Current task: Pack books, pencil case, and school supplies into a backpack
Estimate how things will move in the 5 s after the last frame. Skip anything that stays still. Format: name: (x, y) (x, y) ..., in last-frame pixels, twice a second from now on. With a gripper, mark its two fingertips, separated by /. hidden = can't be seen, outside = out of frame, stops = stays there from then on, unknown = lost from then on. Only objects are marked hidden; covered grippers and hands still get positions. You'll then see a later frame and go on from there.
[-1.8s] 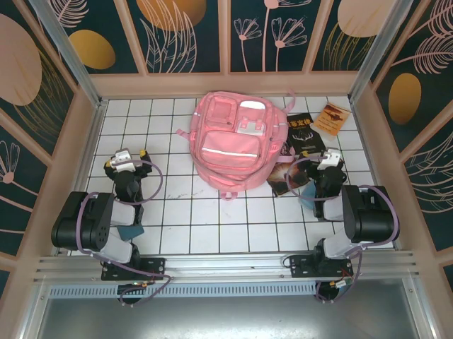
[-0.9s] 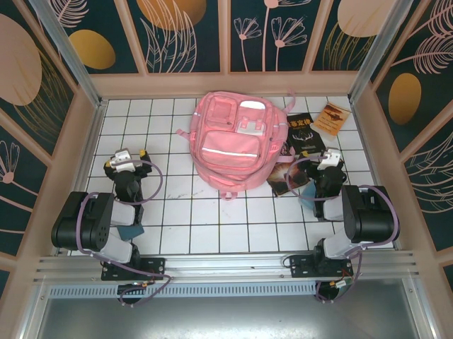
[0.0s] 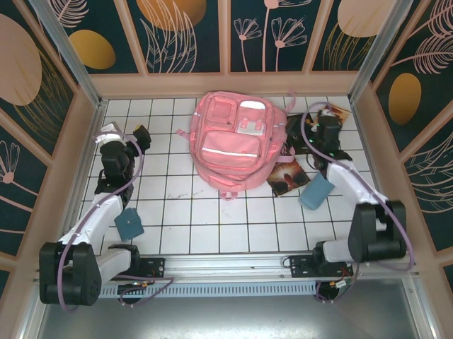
pink backpack: (238, 141) (233, 142) (219, 146) (201, 152) (203, 151) (200, 152) (198, 154) (198, 154) (197, 153) (197, 152) (200, 150)
robot's left gripper: (118, 136)/(140, 125) (134, 143)/(154, 132) (138, 148)/(157, 137) (149, 148)/(167, 138) (176, 149)/(189, 145) (183, 166)/(190, 163) (182, 159)/(193, 155) (203, 147)/(210, 145) stops
robot's right gripper: (302, 122)/(322, 136) (245, 122)/(266, 130) (219, 134)/(240, 139) (230, 136)/(250, 144) (257, 154)/(263, 159) (252, 141)/(257, 144) (255, 156)/(262, 157) (250, 165)/(255, 164) (247, 163)/(253, 162) (249, 164)/(249, 164) (239, 175)/(239, 175)

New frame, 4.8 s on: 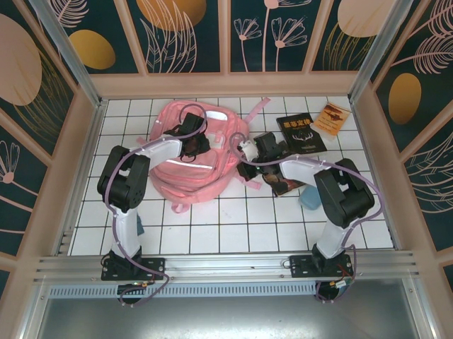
pink backpack: (197, 151) (204, 148) (211, 145) stops
robot's left gripper: (203, 146)/(207, 145) (205, 144)/(213, 140) (208, 136)/(214, 136) (231, 147)/(233, 147) (233, 147)/(234, 147) (230, 142)/(240, 141) (210, 150)/(221, 148) (220, 181)/(229, 177) (224, 186)/(232, 182) (230, 182)/(231, 181) (221, 182)/(222, 182)
robot's right gripper: (246, 167)/(246, 167) (242, 173)/(242, 173) (256, 155)/(256, 155) (255, 157)/(255, 157) (239, 177)/(239, 177) (236, 173)/(247, 172) (264, 154)/(275, 164) (255, 158)/(265, 169) (250, 160)/(259, 170) (250, 164)/(256, 170) (254, 165)/(256, 166)

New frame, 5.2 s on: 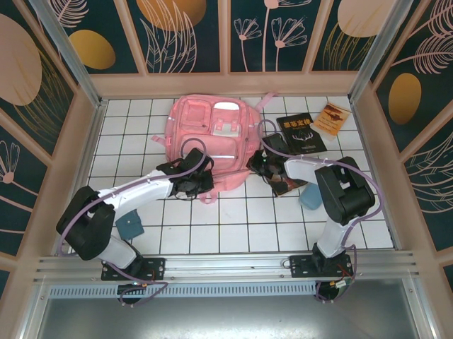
pink backpack: (212, 143) (214, 144) (216, 145) (219, 145) (219, 145) (219, 145) (203, 145) (196, 146) (192, 146) stops
brown "Three Days to See" book: (281, 168) (281, 168) (281, 168) (281, 168) (281, 168) (281, 168) (281, 168) (281, 168) (281, 168) (275, 170) (267, 175)
robot's left gripper: (211, 185)/(211, 184) (196, 182)/(196, 182) (210, 180)/(210, 180) (213, 183)/(214, 183) (201, 183)/(202, 184) (183, 177)/(184, 177) (164, 177)/(165, 177) (148, 174)/(158, 171) (142, 162)/(165, 152) (159, 146)/(180, 138) (194, 150)/(213, 144)
robot's right gripper: (257, 164)/(259, 165) (260, 159)/(270, 165) (241, 161)/(252, 171) (235, 178)/(242, 188) (243, 183)/(243, 184) (248, 183)/(249, 183) (233, 180)/(233, 180) (225, 178)/(236, 182) (268, 157)/(290, 168) (276, 164)/(295, 175) (267, 171)/(282, 182)

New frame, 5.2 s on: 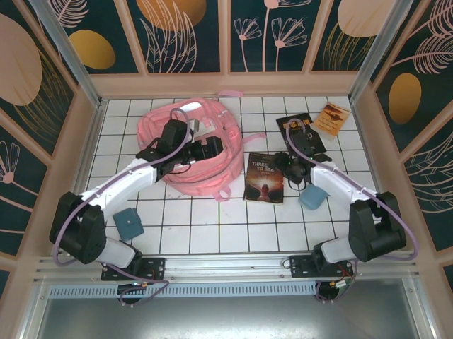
brown "Three Days to See" book: (265, 178) (265, 178) (263, 178) (262, 178) (261, 178) (261, 177) (266, 163) (249, 148) (239, 142) (233, 135) (223, 118)
robot's left gripper: (203, 149)/(223, 144) (225, 157)/(242, 153) (247, 174)/(257, 171) (252, 183)/(259, 182) (252, 184)/(258, 182) (253, 184)/(258, 182) (248, 158)/(261, 154) (220, 150)/(235, 141) (231, 143)/(237, 137) (227, 134)/(228, 132) (217, 116)/(217, 114)
robot's right gripper: (283, 163)/(297, 173) (283, 180)/(293, 184) (283, 184)/(290, 186) (283, 183)/(289, 185) (287, 183)/(287, 183) (283, 182)/(284, 182) (292, 165)/(292, 165) (272, 147)/(273, 147) (264, 144)/(264, 144) (268, 132)/(280, 144) (254, 129)/(258, 148)

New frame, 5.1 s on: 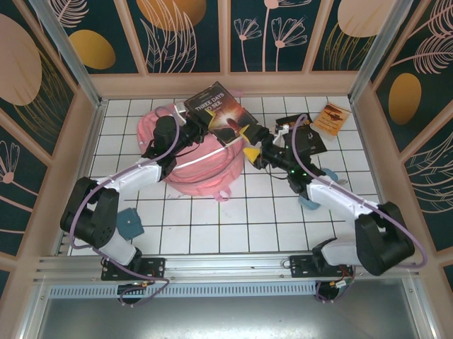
brown "Three Days to See" book: (221, 114) (220, 112) (219, 111) (238, 119) (262, 129) (270, 141) (267, 145) (266, 146) (264, 145) (262, 142) (261, 149)
robot's left gripper: (216, 114)/(216, 113) (214, 112)/(214, 110) (214, 112)/(213, 110) (212, 122)/(213, 110) (199, 143)/(214, 135) (204, 158)/(220, 164) (209, 157)/(223, 166) (210, 158)/(224, 168) (214, 155)/(219, 159) (212, 143)/(213, 143) (207, 131)/(208, 131)
robot's right gripper: (250, 125)/(251, 145) (243, 115)/(240, 127) (241, 118)/(240, 123) (243, 123)/(243, 125) (283, 138)/(284, 140) (286, 147)/(287, 148) (284, 151)/(285, 152) (283, 151)/(284, 153) (282, 151)/(283, 153) (282, 150)/(283, 152) (278, 152)/(279, 153)

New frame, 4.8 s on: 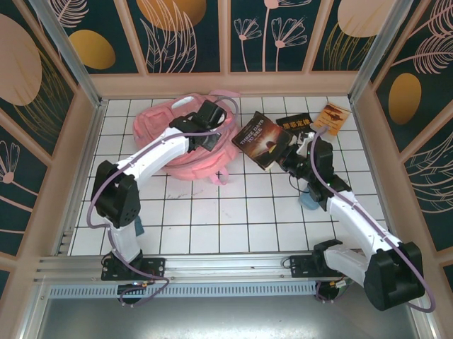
pink backpack: (188, 138) (189, 142) (192, 142) (197, 141) (203, 142) (206, 143) (206, 144) (198, 148) (186, 154) (176, 158) (176, 158)
brown "Three Days to See" book: (261, 140) (262, 160) (248, 158) (226, 143) (210, 132) hidden (198, 140) hidden hidden hidden hidden
robot's left gripper: (209, 133)/(209, 134) (206, 125)/(207, 125) (206, 120)/(207, 120) (204, 112)/(205, 112) (201, 107)/(201, 108) (203, 110)/(203, 111) (200, 110)/(201, 110) (198, 113)/(199, 113) (184, 132)/(185, 132) (188, 135)/(212, 135) (191, 137)/(216, 135)
robot's right gripper: (279, 147)/(280, 148) (279, 170)/(281, 171) (274, 154)/(275, 155) (246, 155)/(247, 156) (229, 132)/(230, 133) (221, 133)/(222, 135) (218, 137)/(223, 148) (240, 144)/(247, 154) (291, 133)/(307, 150) (294, 125)/(312, 138) (290, 131)/(307, 142)

